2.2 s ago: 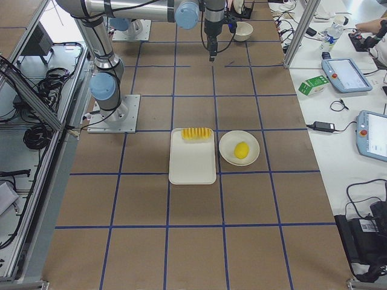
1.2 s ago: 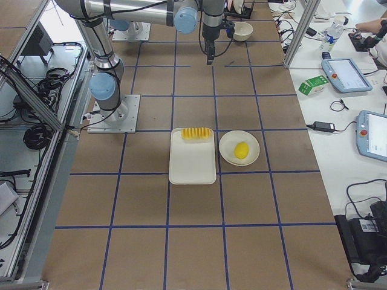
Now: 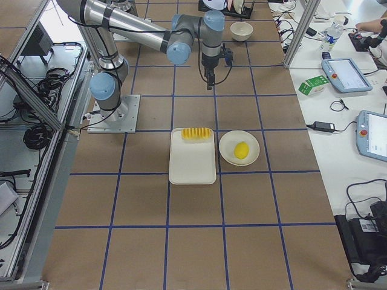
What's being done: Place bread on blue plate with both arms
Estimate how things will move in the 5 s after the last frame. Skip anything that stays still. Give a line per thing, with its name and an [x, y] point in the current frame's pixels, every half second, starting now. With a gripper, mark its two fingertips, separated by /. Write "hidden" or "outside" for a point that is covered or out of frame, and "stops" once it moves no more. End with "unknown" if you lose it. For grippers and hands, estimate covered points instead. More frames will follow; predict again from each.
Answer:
ridged yellow bread: [196, 133] [196, 133] [196, 133] [196, 133] [196, 133] [196, 133] [196, 133] [197, 134] [197, 134] [201, 133] [204, 131]
robot's left gripper: outside/[210, 1] outside outside outside outside outside outside outside outside outside outside
robot's right gripper: [207, 75]/[209, 87] [203, 89]/[205, 102] [200, 97]/[202, 109] [197, 108]/[199, 121] [195, 121]/[198, 135] [194, 124]/[197, 138] [193, 126]/[197, 140] [194, 127]/[198, 141] [195, 130]/[198, 140] [199, 134]/[200, 136] [204, 132]/[204, 134]

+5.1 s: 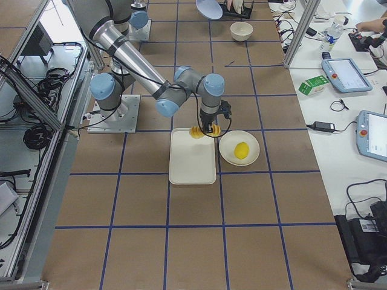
ridged yellow bread: [205, 131] [210, 118] [215, 105] [218, 91] [218, 77] [218, 63] [218, 61] [217, 63] [217, 64] stops
blue plate: [209, 8] [212, 29] [215, 50] [216, 61] stops
robot's left gripper: outside [212, 19]/[212, 19] [216, 43]/[216, 43] [216, 49]/[217, 50] [219, 33]/[223, 37] [212, 2]/[215, 11] outside outside/[213, 1] stops
robot's right gripper: [205, 131]/[205, 133] [211, 123]/[211, 124] [217, 109]/[217, 110] [217, 89]/[218, 90] [216, 70]/[216, 72] [218, 59]/[218, 61] [217, 60]/[217, 62] [216, 61]/[216, 65] [219, 54]/[220, 66] [228, 48]/[230, 59] [220, 41]/[223, 53]

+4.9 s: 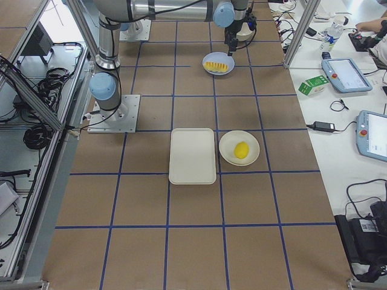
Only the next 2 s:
robot's right gripper: [224, 43]/[227, 54] [216, 39]/[219, 51] [212, 35]/[214, 47] stops

